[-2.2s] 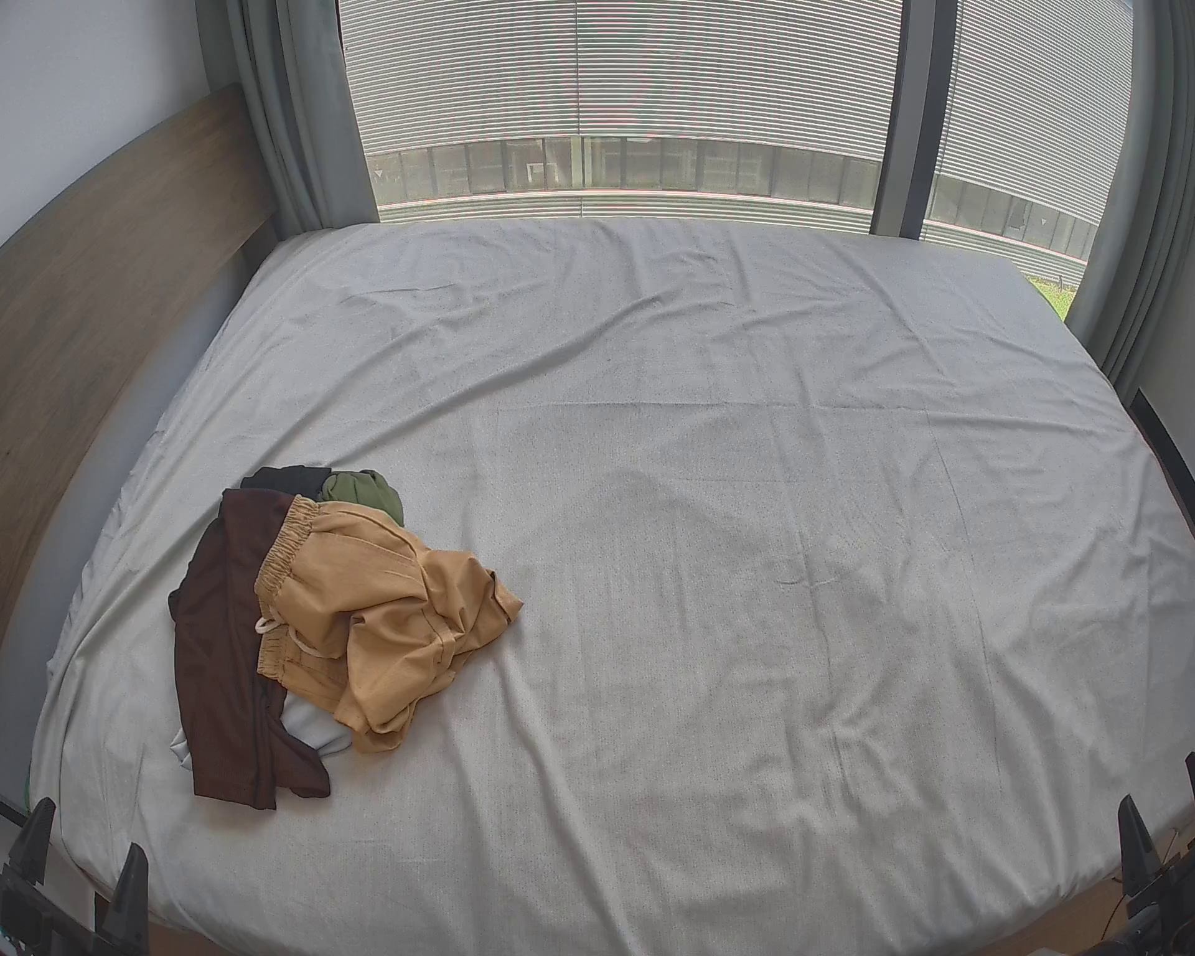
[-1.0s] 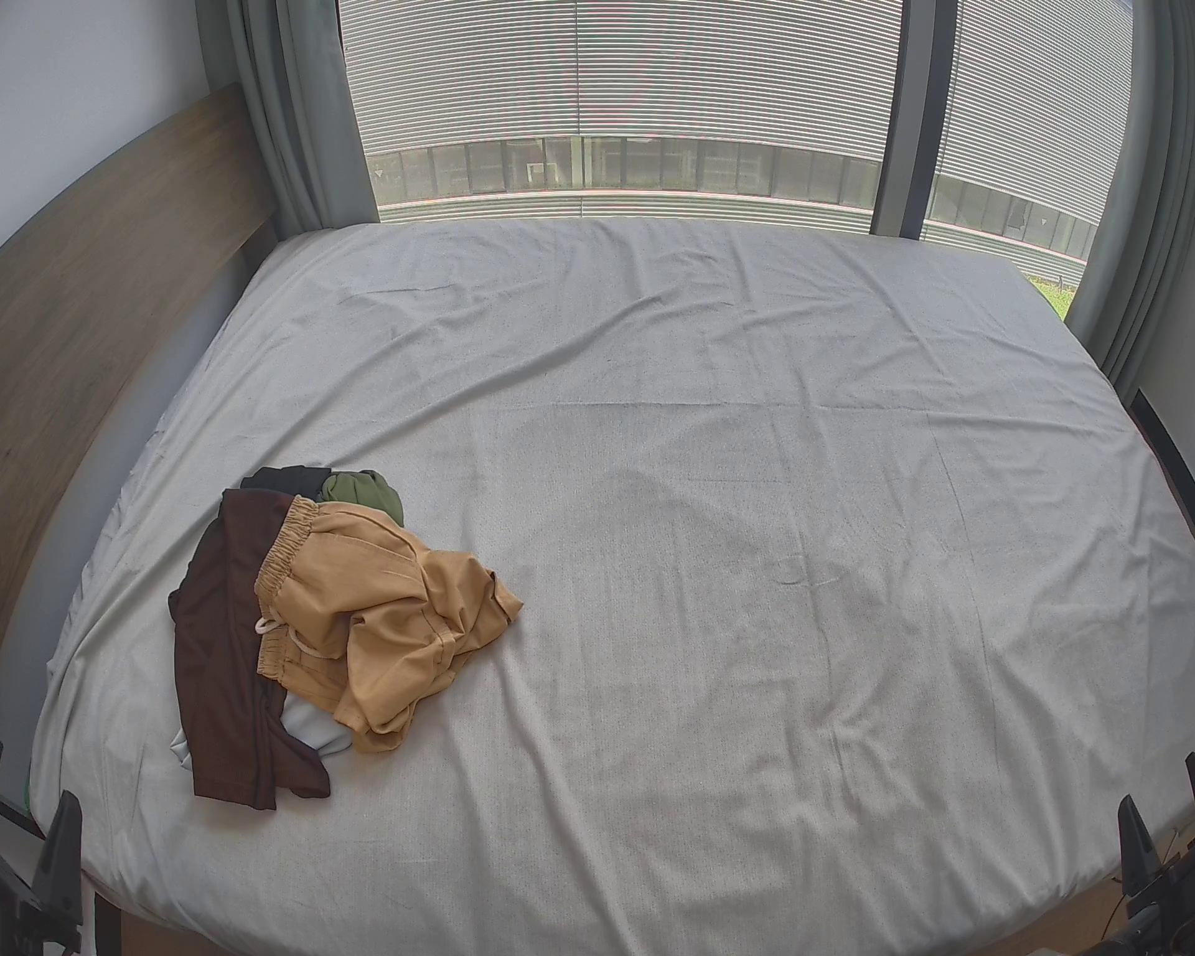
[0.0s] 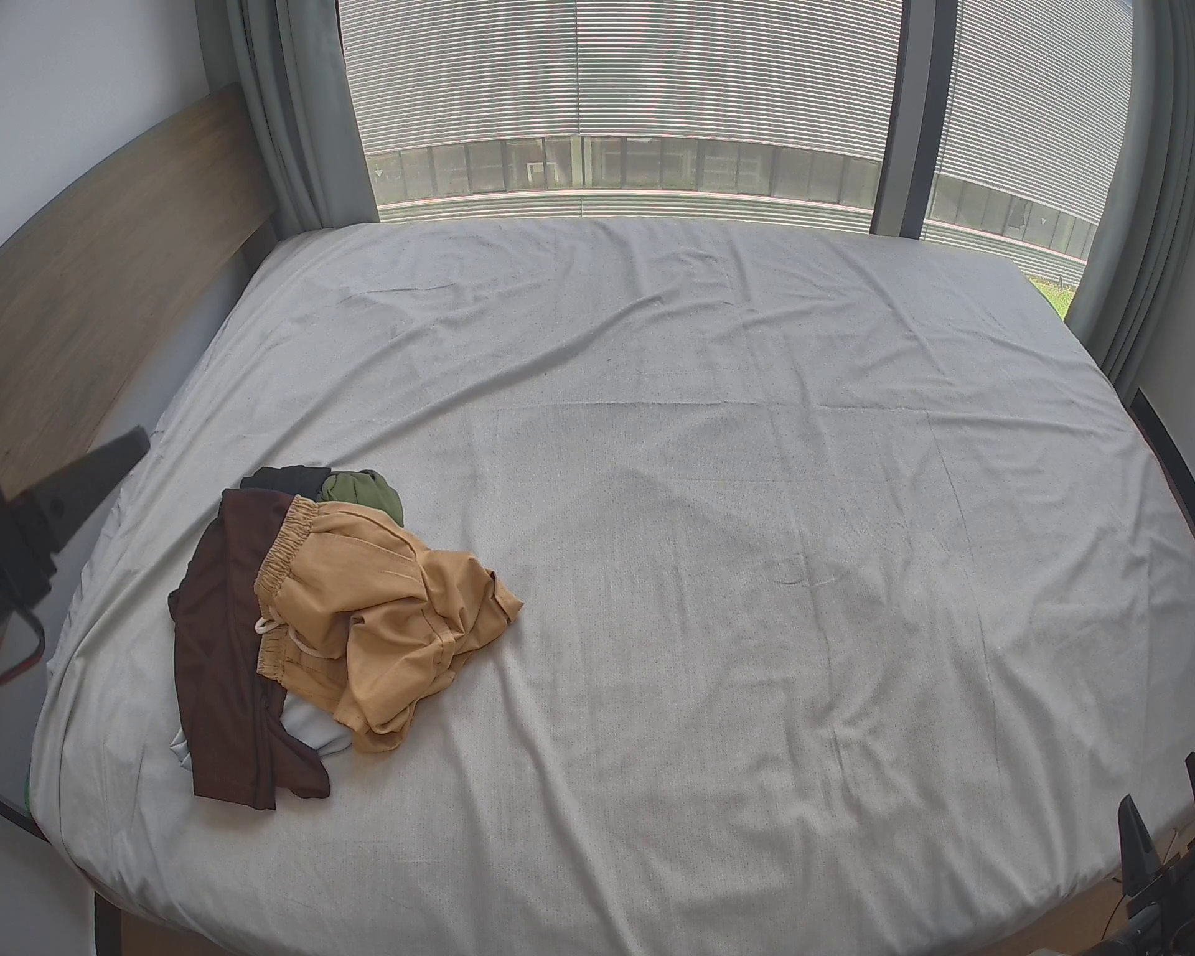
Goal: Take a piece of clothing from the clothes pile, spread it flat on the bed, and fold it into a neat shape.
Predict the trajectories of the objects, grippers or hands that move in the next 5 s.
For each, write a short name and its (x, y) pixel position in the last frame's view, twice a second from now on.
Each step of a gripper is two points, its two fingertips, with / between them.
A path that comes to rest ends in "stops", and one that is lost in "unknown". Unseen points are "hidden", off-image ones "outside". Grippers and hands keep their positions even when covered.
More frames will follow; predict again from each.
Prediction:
robot's left gripper: (85, 455)/(140, 426) (147, 417)/(209, 384) (195, 470)/(248, 433) (219, 492)/(268, 460) (243, 520)/(290, 489) (261, 512)/(307, 483) (290, 522)/(336, 495) (319, 537)/(365, 513) (333, 534)/(376, 513) (354, 523)/(357, 521) (389, 453)/(392, 451)

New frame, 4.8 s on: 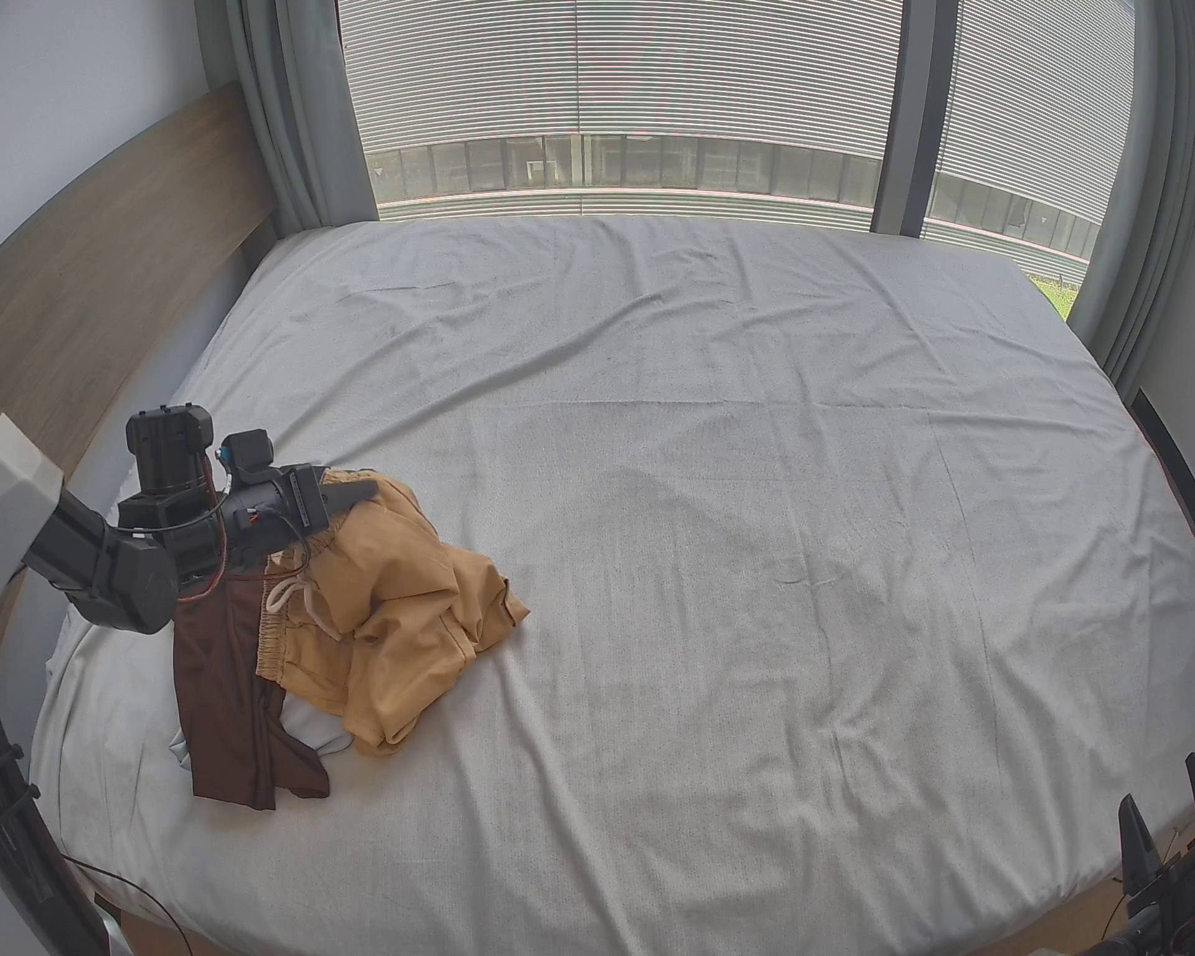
tan drawstring shorts: (383, 605) (411, 594) (422, 592) (485, 555) (575, 444) (587, 436) (599, 428) stops
robot's left gripper: (370, 488)/(373, 486) (420, 438)/(423, 437) (441, 436)/(444, 435) (494, 336)/(497, 334) (558, 168)/(561, 164) (587, 153)/(590, 148) (587, 128)/(590, 123) (587, 130)/(590, 125) (589, 132)/(591, 127) (586, 127)/(588, 123) (582, 124)/(585, 120)
robot's right gripper: (1132, 791)/(1192, 752) (1132, 791)/(1193, 752) (1132, 791)/(1193, 752) (1132, 791)/(1193, 753) (1132, 791)/(1193, 752) (1132, 791)/(1193, 752) (1132, 791)/(1193, 752) (1133, 791)/(1193, 752) (1184, 746)/outside (1181, 624)/outside (1057, 512)/(1085, 544)

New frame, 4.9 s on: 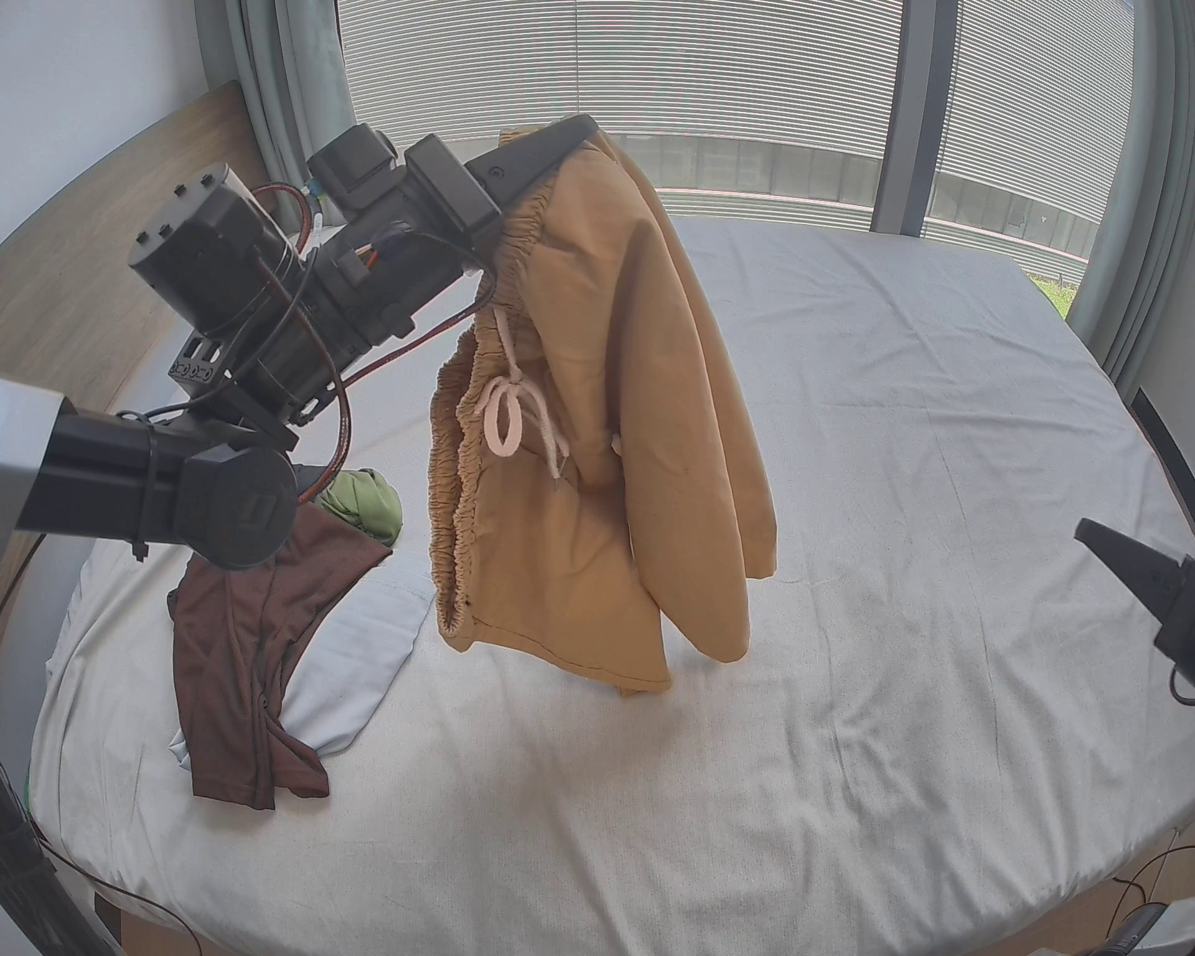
tan drawstring shorts: (596, 426) (599, 432) (602, 438) (603, 440) (603, 438) (603, 437) (607, 446) (577, 512) (579, 525) (581, 539) (583, 547)
robot's left gripper: (583, 125)/(585, 120) (583, 141)/(586, 137) (586, 158)/(589, 154) (591, 158)/(593, 155) (591, 154)/(594, 150) (595, 154)/(597, 150) (587, 173)/(589, 169) (505, 286)/(506, 284) (500, 375)/(502, 373) (494, 391)/(496, 389) (493, 391)/(495, 388)
robot's right gripper: (1088, 517)/(1113, 545) (921, 517)/(962, 562) (804, 537)/(848, 593) (746, 554)/(792, 612) (717, 537)/(762, 594) (722, 541)/(743, 561) (744, 558)/(746, 560) (777, 570)/(779, 572) (781, 570)/(783, 572) (749, 565)/(779, 587) (704, 576)/(756, 609)

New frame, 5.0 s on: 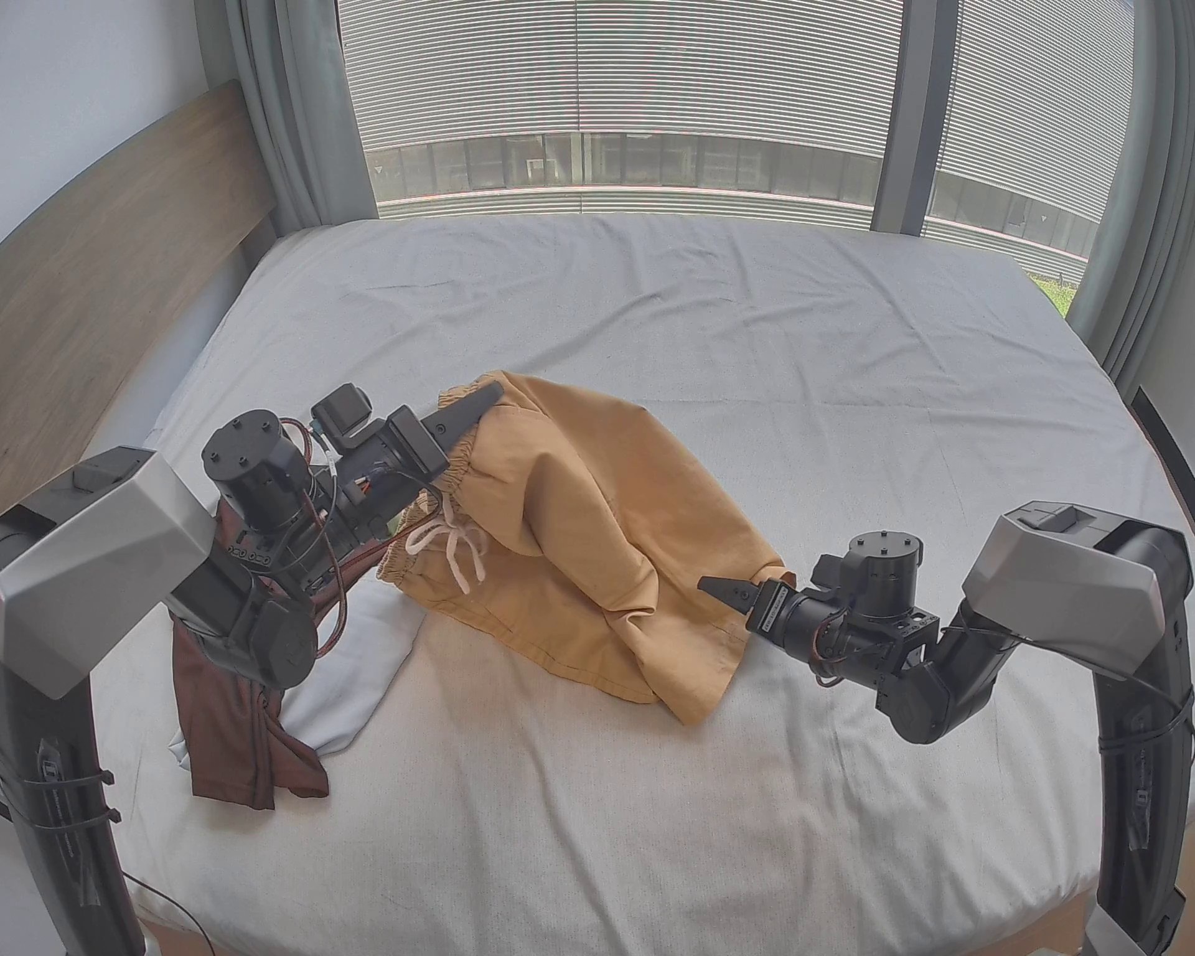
tan drawstring shorts: (583, 547) (583, 547) (583, 547) (583, 541) (581, 541) (581, 541) (578, 535) (576, 530) (576, 521) (575, 490) (593, 456)
robot's left gripper: (493, 391)/(495, 388) (492, 388)/(494, 386) (492, 388)/(494, 386) (481, 384)/(483, 381) (480, 385)/(482, 382) (480, 384)/(482, 381) (479, 382)/(481, 380) (470, 365)/(472, 362) (442, 343)/(443, 340) (406, 299)/(407, 295) (386, 270)/(386, 266)
robot's right gripper: (704, 576)/(756, 609) (685, 599)/(738, 629) (713, 609)/(715, 611) (739, 595)/(741, 597) (692, 579)/(736, 605) (678, 586)/(720, 609) (714, 609)/(716, 610) (767, 538)/(769, 540) (801, 503)/(803, 504) (872, 402)/(874, 404) (927, 310)/(928, 312)

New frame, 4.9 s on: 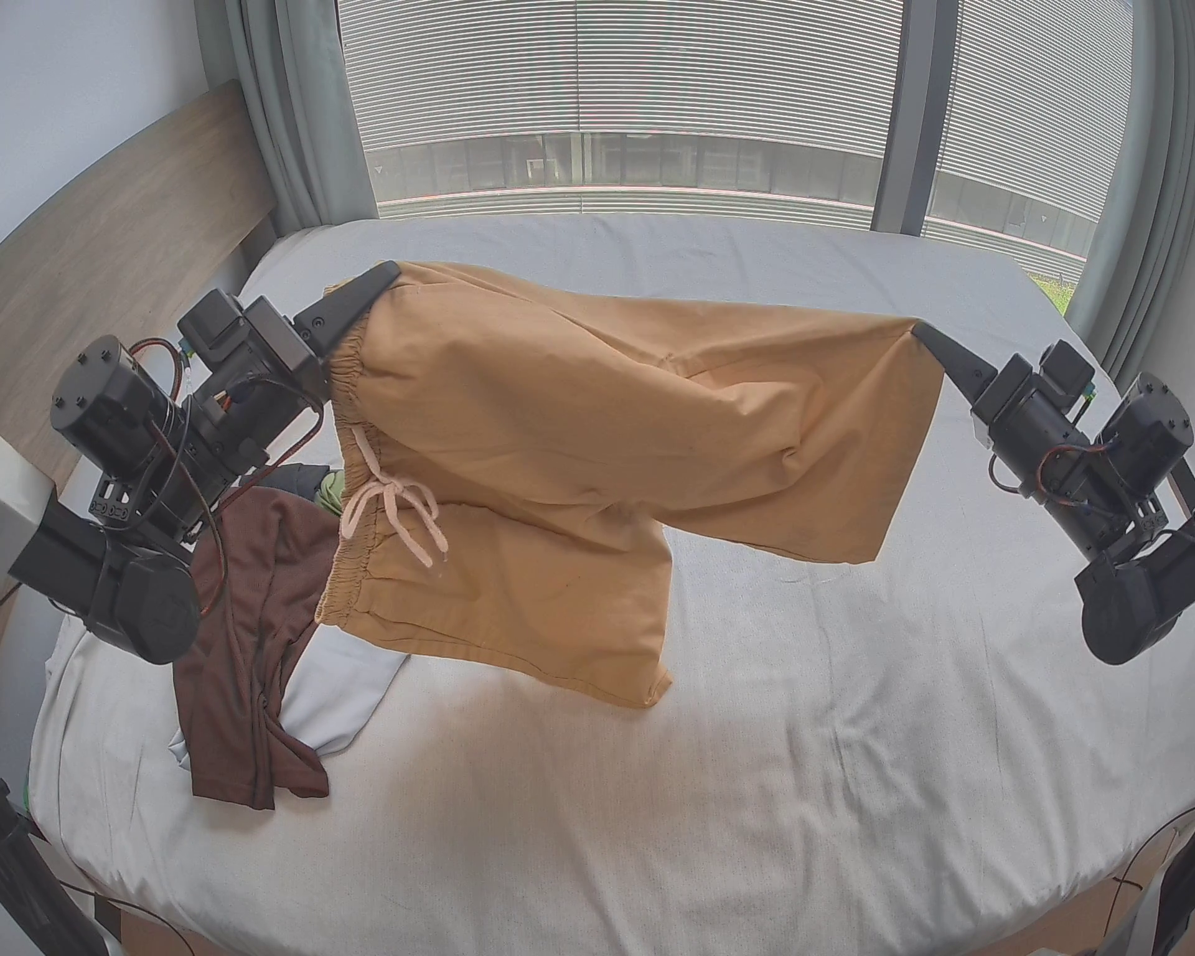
tan drawstring shorts: (592, 461) (596, 437) (605, 415) (635, 387) (666, 359) (675, 371) (661, 415) (615, 463) (610, 483) (600, 504) (596, 512)
robot's left gripper: (390, 272)/(390, 268) (386, 232)/(387, 228) (400, 219)/(400, 215) (381, 217)/(381, 213) (369, 227)/(369, 223) (371, 249)/(372, 245) (350, 301)/(350, 297) (339, 309)/(339, 305) (337, 322)/(338, 318) (360, 338)/(361, 334) (387, 349)/(388, 346)
robot's right gripper: (922, 322)/(923, 324) (936, 268)/(937, 271) (928, 212)/(929, 215) (950, 141)/(951, 144) (964, 50)/(965, 54) outside (980, 120)/(981, 124) (940, 230)/(941, 233) (943, 275)/(945, 278) (914, 311)/(916, 314) (885, 315)/(886, 318)

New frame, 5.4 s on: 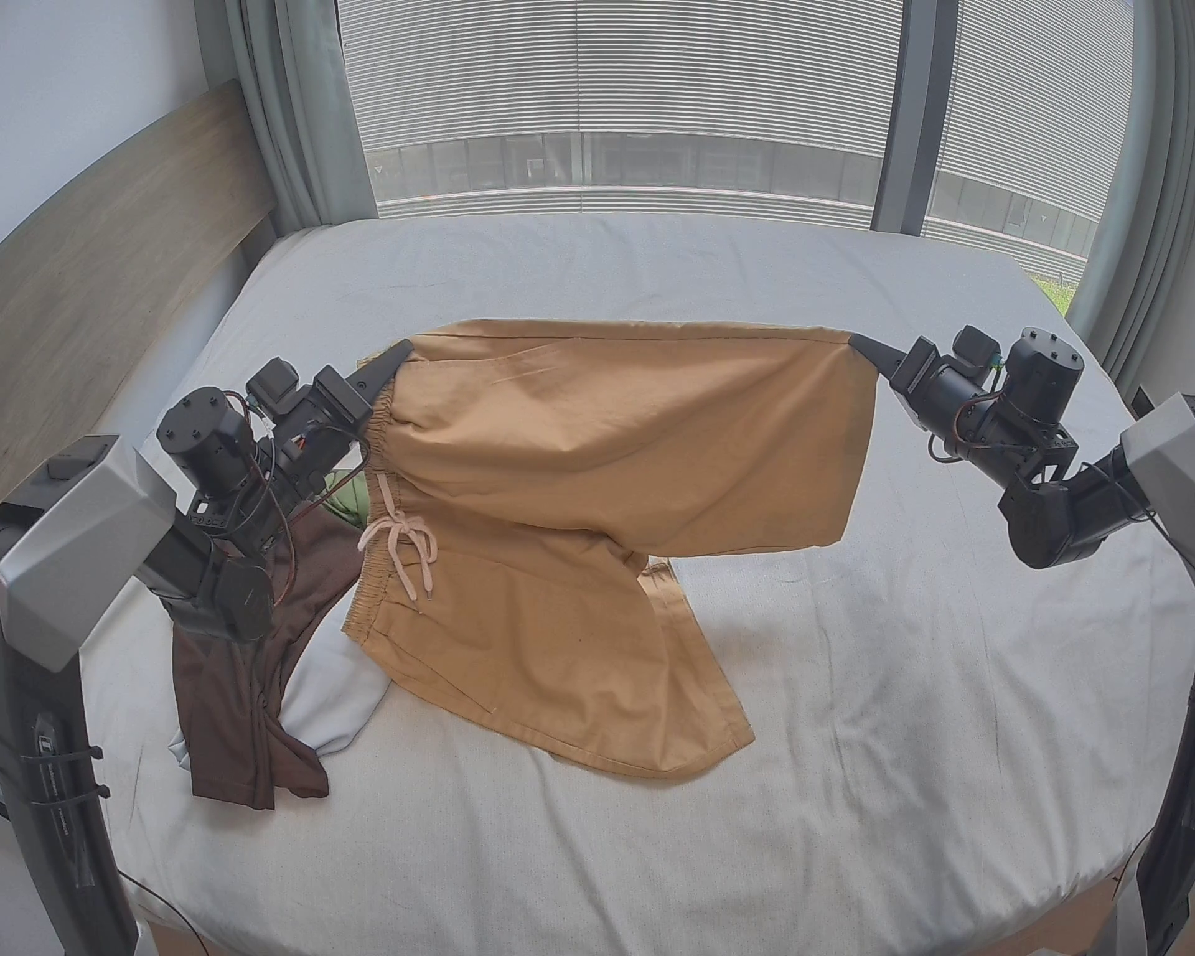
tan drawstring shorts: (592, 519) (588, 529) (577, 546) (568, 568) (565, 577) stops
robot's left gripper: (403, 348)/(405, 346) (418, 352)/(420, 349) (418, 374)/(442, 339) (412, 383)/(441, 338) (373, 408)/(415, 366) (364, 444)/(410, 406) (323, 466)/(368, 433) (347, 497)/(389, 471) (351, 502)/(393, 478) (354, 503)/(396, 479) (363, 508)/(405, 485)
robot's right gripper: (855, 335)/(857, 337) (836, 353)/(838, 355) (813, 333)/(841, 367) (804, 366)/(836, 402) (759, 422)/(799, 451) (726, 472)/(771, 494) (698, 555)/(747, 569) (678, 604)/(728, 615) (661, 619)/(712, 628) (670, 630)/(689, 633) (695, 636)/(697, 636)

